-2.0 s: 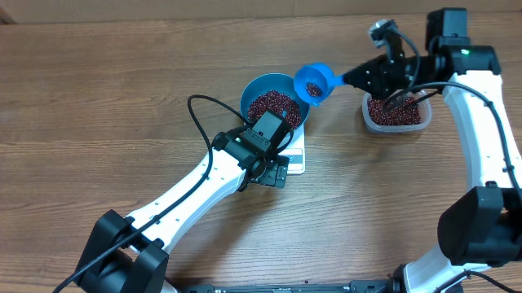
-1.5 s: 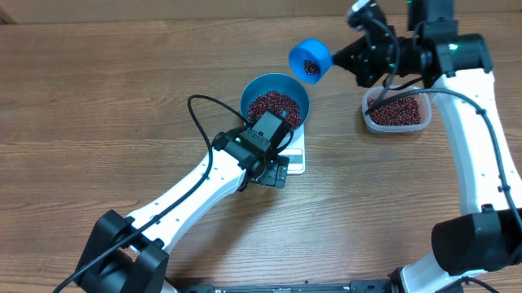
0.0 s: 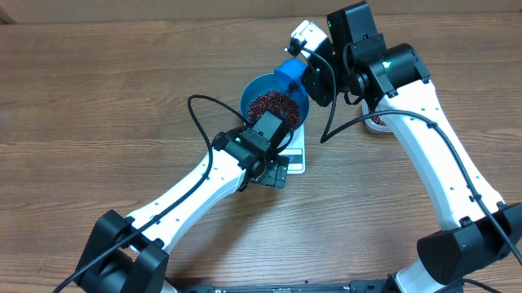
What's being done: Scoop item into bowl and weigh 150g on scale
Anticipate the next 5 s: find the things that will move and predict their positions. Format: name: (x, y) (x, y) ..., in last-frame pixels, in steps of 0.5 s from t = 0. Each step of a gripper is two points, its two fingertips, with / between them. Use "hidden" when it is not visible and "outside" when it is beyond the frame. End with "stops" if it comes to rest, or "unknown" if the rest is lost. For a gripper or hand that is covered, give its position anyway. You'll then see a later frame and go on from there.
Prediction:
blue plastic scoop: (297, 77) (297, 77) (297, 77) (297, 77) (297, 77) (299, 75) (333, 68) (359, 62) (353, 65) (327, 70) (305, 78)
robot's right gripper: (306, 78)/(306, 78) (306, 79)/(306, 79) (306, 79)/(306, 79) (306, 79)/(306, 79) (306, 79)/(306, 78) (310, 74)/(310, 74) (349, 58)/(349, 58) (378, 61)/(378, 61) (376, 63)/(376, 63) (348, 64)/(348, 64) (321, 74)/(322, 74)

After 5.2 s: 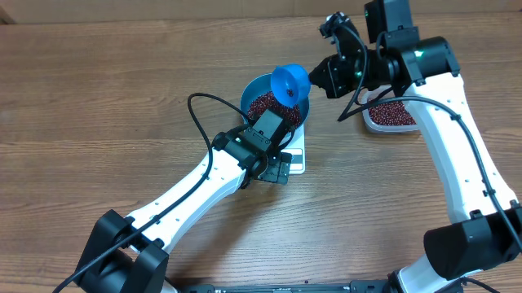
blue plastic scoop: (298, 83) (295, 89) (297, 84) (297, 82) (297, 81) (296, 80) (296, 80) (295, 82) (292, 84) (291, 80) (316, 70)
robot's right gripper: (313, 78)/(313, 78) (308, 85)/(308, 85) (310, 78)/(310, 78) (307, 80)/(307, 80) (305, 80)/(305, 80) (306, 79)/(306, 79) (306, 79)/(306, 79) (306, 81)/(306, 81) (300, 83)/(300, 83) (298, 79)/(298, 79) (332, 60)/(332, 60)

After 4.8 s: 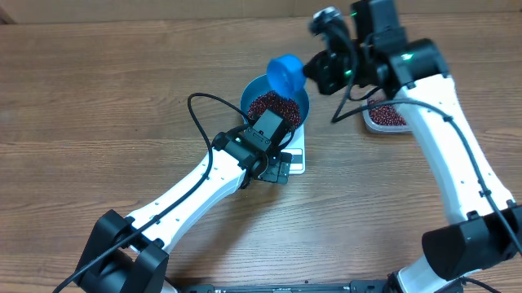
blue plastic scoop: (294, 74) (349, 64) (406, 87) (411, 95) (374, 105) (368, 107) (389, 88) (419, 92) (414, 105) (401, 103) (408, 103)
robot's right gripper: (309, 70)/(309, 70) (376, 63)/(376, 63) (423, 84)/(423, 84) (426, 87)/(426, 87) (395, 100)/(395, 100) (391, 106)/(391, 106) (408, 83)/(410, 82) (425, 86)/(431, 85) (419, 88)/(422, 88) (398, 81)/(426, 86) (408, 73)/(445, 80)

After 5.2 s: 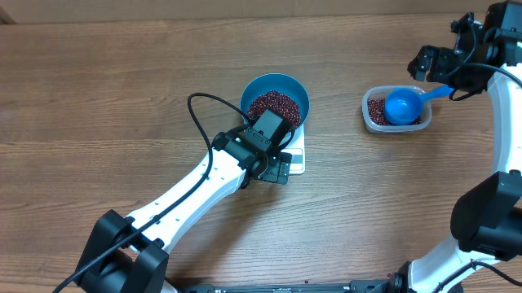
robot's right gripper: (410, 69)/(448, 78) (403, 78)/(439, 89) (396, 73)/(428, 84) (395, 73)/(428, 84) (395, 72)/(428, 84) (395, 72)/(428, 84) (395, 72)/(428, 84) (395, 72)/(428, 84) (395, 72)/(428, 84) (395, 72)/(428, 84) (379, 73)/(411, 82)

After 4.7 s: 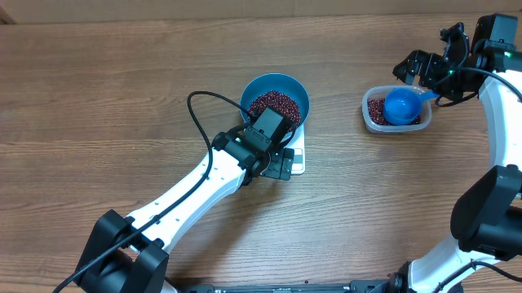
robot's right gripper: (395, 72)/(428, 84) (335, 73)/(370, 71) (347, 76)/(392, 57) (371, 94)/(420, 74) (349, 138)/(389, 127) (335, 158)/(369, 145) (338, 173)/(374, 157) (344, 172)/(382, 157) (349, 176)/(388, 161) (352, 175)/(393, 159) (356, 172)/(398, 159)

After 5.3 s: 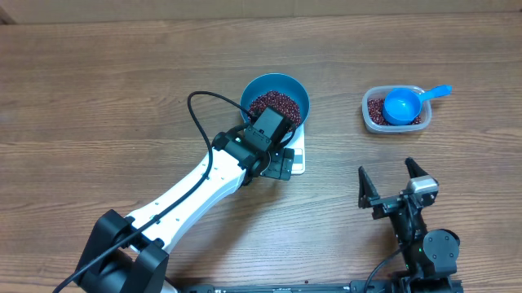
robot's left gripper: (245, 156)/(284, 163) (245, 156)/(284, 163) (245, 156)/(284, 163) (245, 156)/(284, 163) (245, 156)/(284, 163) (240, 149)/(279, 155) (204, 136)/(248, 140) (171, 139)/(213, 138) (158, 160)/(199, 158) (134, 175)/(176, 167) (125, 176)/(169, 168)

